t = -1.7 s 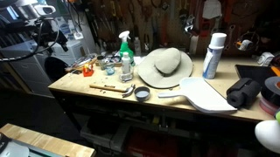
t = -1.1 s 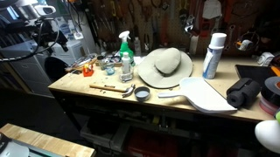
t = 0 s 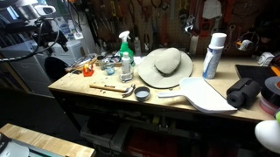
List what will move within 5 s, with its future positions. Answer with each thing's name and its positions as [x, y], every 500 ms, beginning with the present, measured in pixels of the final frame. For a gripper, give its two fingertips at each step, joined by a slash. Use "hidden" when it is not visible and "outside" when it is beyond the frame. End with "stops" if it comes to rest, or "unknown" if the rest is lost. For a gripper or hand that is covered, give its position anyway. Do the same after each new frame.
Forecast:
gripper: [67, 51]/[53, 53] [68, 50]/[54, 52] [82, 50]/[70, 53] [82, 55]/[71, 57] [83, 51]/[72, 51] [91, 52]/[81, 52] [96, 54]/[87, 54] [99, 55]/[90, 54] [102, 58]/[94, 57] [103, 59]/[96, 58] [104, 60]/[99, 59]

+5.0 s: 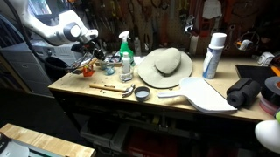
clear glass jar: [102, 63] [97, 59] [93, 55] [103, 52] [124, 49] [137, 51] [142, 59] [144, 65] [142, 68] [140, 72] [142, 73]
gripper: [104, 60]/[99, 59] [100, 55]/[96, 55] [92, 47]/[87, 46] [100, 42]/[95, 42] [128, 41]/[124, 41] [133, 43]/[130, 42] [146, 47]/[143, 49] [146, 53]/[142, 55] [143, 60]/[140, 61] [146, 63]/[141, 62] [147, 64]/[141, 63]

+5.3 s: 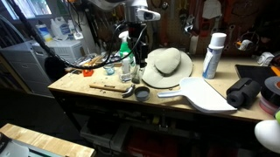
clear glass jar: [137, 74] [137, 75] [141, 81] [141, 85] [139, 88] [137, 87] [139, 87] [142, 86] [146, 85] [144, 83] [144, 81]
gripper: [143, 67]/[138, 65] [143, 68]/[139, 64] [146, 75]/[143, 71] [147, 80]/[143, 77] [143, 83]/[139, 79] [141, 81]/[137, 78] [145, 76]/[141, 73] [150, 75]/[145, 73] [152, 76]/[146, 75] [148, 76]/[142, 75] [148, 74]/[142, 72]

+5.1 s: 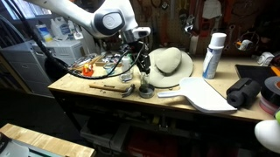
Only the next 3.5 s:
clear glass jar: [144, 81] [146, 82] [144, 82] [144, 81] [146, 82] [148, 82] stops
gripper: [148, 73]/[142, 72] [149, 74]/[143, 73] [148, 75]/[142, 73] [148, 73]/[141, 72] [149, 74]/[143, 72] [151, 75]/[146, 73] [153, 77]/[147, 75] [153, 76]/[146, 74]

